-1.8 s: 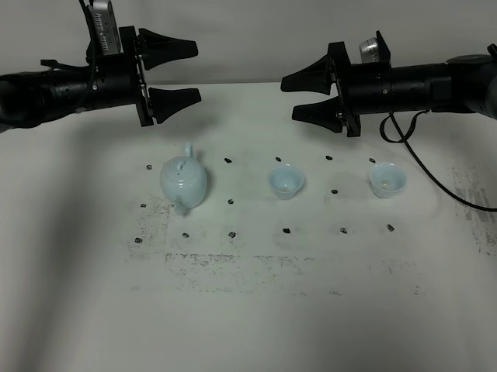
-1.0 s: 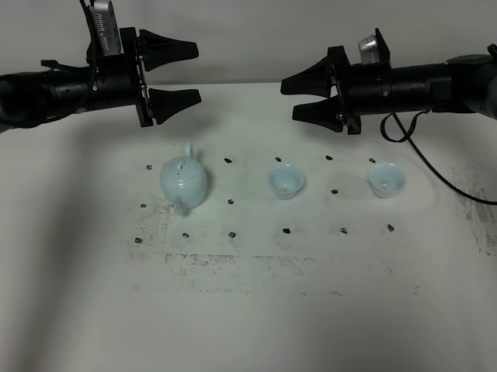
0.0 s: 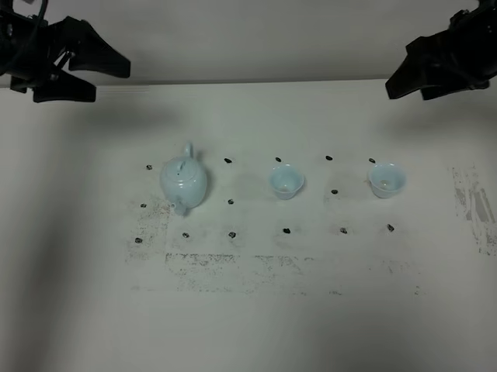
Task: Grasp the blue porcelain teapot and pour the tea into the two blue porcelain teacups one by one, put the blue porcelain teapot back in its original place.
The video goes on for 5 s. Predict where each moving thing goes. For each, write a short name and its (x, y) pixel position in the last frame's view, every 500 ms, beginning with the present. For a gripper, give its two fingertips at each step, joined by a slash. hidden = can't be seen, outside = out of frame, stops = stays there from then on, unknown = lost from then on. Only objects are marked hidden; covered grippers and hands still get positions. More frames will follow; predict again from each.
left gripper: (129, 69)/(95, 94) (127, 67)/(90, 91) (125, 66)/(87, 87) (124, 64)/(86, 85) (124, 63)/(86, 84) (124, 64)/(85, 83) (126, 72)/(85, 87) (127, 80)/(85, 91) (209, 102)/(185, 104) (227, 122)/(205, 124) (217, 142)/(196, 139)

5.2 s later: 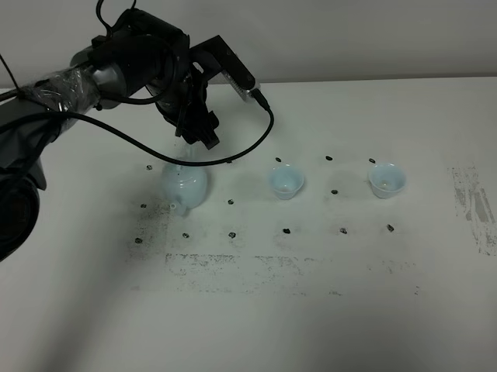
left gripper: (213, 144)/(192, 140) (203, 155)/(182, 151) (190, 155)/(167, 153) (181, 155)/(154, 154) (171, 142)/(143, 143) (164, 139)/(136, 141) (165, 145)/(143, 152) (164, 157)/(142, 164) (159, 166)/(137, 175) (158, 177)/(136, 185) (161, 188)/(138, 196)

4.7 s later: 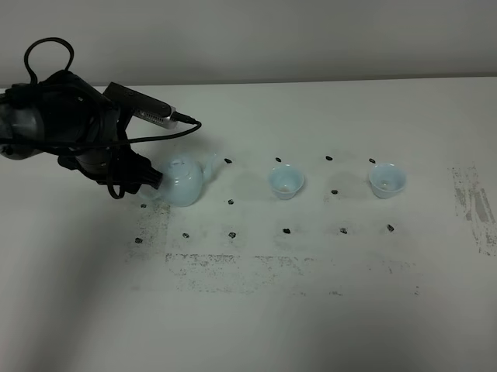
left gripper: (158, 182)/(136, 190) (164, 193)/(140, 200) (163, 206)/(138, 211) (163, 218)/(136, 223) (163, 230)/(135, 236) (176, 225)/(148, 231) (193, 215)/(166, 221) (196, 212)/(170, 219) (198, 211)/(172, 216) (197, 210)/(165, 211) (186, 206)/(164, 206)

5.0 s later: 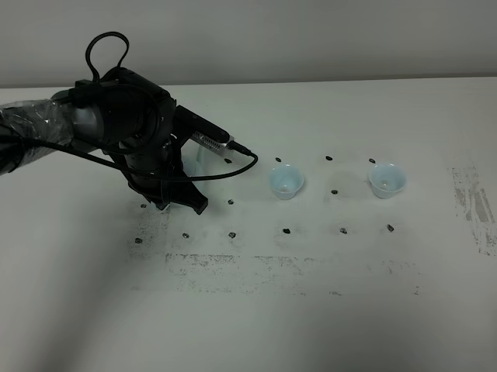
pale blue porcelain teapot: (182, 180) (183, 178) (189, 164) (195, 150) (211, 124) (269, 94) (312, 110) (329, 121) (343, 130) (354, 133) (363, 131)
left gripper: (186, 206)/(164, 206) (177, 203)/(165, 202) (180, 187)/(169, 185) (182, 170)/(173, 167) (193, 138)/(186, 133) (244, 100)/(239, 93) (286, 111)/(284, 104) (303, 118)/(303, 111) (316, 122)/(318, 115) (327, 121)/(331, 114) (337, 116)/(342, 110)

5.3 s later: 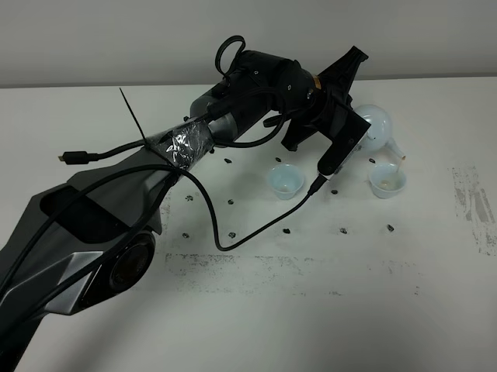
pale blue porcelain teapot: (370, 130) (365, 134) (361, 135) (359, 135) (357, 134) (357, 133) (358, 133) stops

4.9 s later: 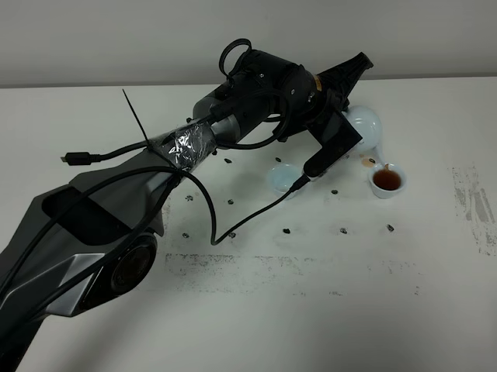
pale blue porcelain teapot: (359, 131) (365, 120) (373, 91) (376, 138) (387, 175) (398, 213) (394, 198) (363, 136) (334, 111) (250, 120) (200, 149)
left gripper: (339, 109)/(346, 104) (340, 108)/(345, 102) (345, 96)/(342, 89) (352, 149)/(346, 143) (362, 185)/(357, 178) (372, 220)/(367, 213) (369, 207)/(364, 200) (341, 149)/(334, 142) (313, 125)/(306, 118) (229, 132)/(222, 127) (174, 155)/(170, 148)

